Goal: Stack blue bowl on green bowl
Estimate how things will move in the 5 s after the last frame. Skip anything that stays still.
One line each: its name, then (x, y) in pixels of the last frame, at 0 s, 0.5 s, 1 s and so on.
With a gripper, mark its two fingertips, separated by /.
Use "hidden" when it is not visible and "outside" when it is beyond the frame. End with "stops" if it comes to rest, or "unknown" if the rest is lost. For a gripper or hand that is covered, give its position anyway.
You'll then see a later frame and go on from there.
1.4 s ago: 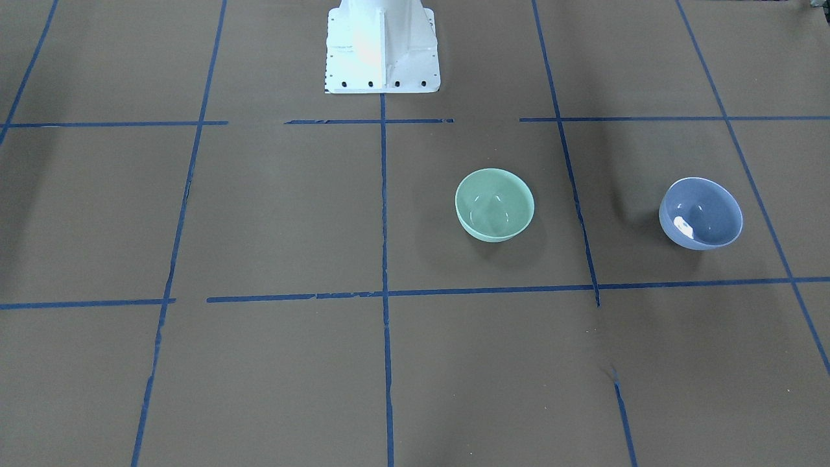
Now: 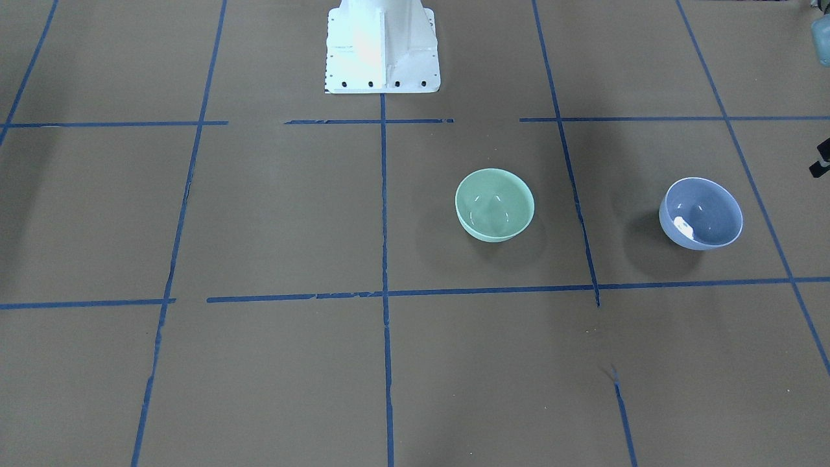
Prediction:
blue bowl: (700, 214) (700, 214) (700, 214) (714, 200) (732, 183) (751, 165) (634, 167) (544, 172) (516, 181) (504, 188) (500, 193)
robot's left gripper: outside/(813, 173) (769, 195)/(728, 194) (741, 203)/(706, 201) (724, 205)/(714, 204) (730, 192)/(728, 192) (786, 163)/(784, 164) (671, 143)/(669, 144) (566, 170)/(564, 170) (540, 177)/(538, 177) (536, 178)/(526, 179) (552, 171)/(514, 174)

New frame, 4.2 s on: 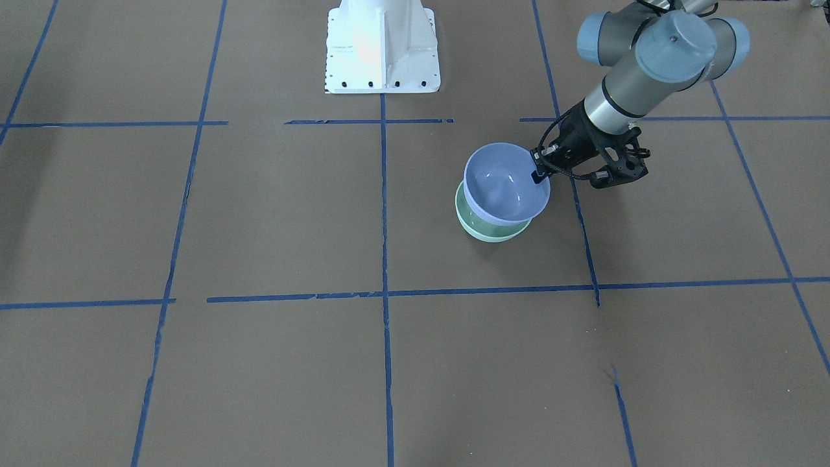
blue bowl: (506, 184) (502, 190) (499, 195) (496, 201) stops
robot's left gripper: (537, 178)/(535, 178) (541, 176)/(519, 179) (559, 171)/(520, 174) (652, 197)/(605, 192) (793, 205)/(733, 192) outside outside outside stops

